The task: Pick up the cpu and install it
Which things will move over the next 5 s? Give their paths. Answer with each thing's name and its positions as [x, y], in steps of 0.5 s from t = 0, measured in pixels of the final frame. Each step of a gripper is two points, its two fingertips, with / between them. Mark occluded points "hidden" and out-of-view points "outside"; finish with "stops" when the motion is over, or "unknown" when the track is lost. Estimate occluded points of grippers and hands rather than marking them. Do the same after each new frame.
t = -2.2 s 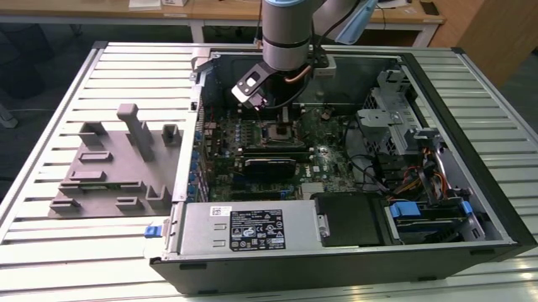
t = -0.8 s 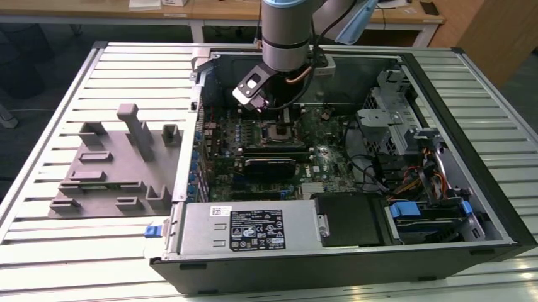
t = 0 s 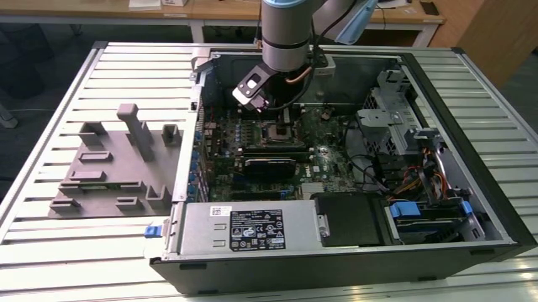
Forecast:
gripper: [281, 133]/[281, 133] [281, 131]/[281, 131] [282, 128]/[282, 128] [282, 124]/[282, 124] [283, 120]/[283, 120] [283, 117]/[283, 116] [284, 114]/[284, 114] stops

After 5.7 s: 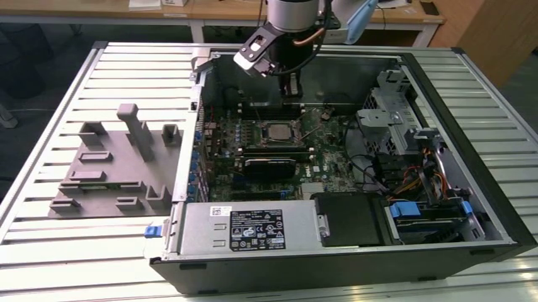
gripper: [286, 110]/[286, 110] [293, 110]/[293, 110] [302, 110]/[302, 110] [313, 110]/[313, 110] [323, 111]/[323, 110] [328, 112]/[328, 112] [330, 115]/[330, 115] [329, 118]/[329, 118] stops

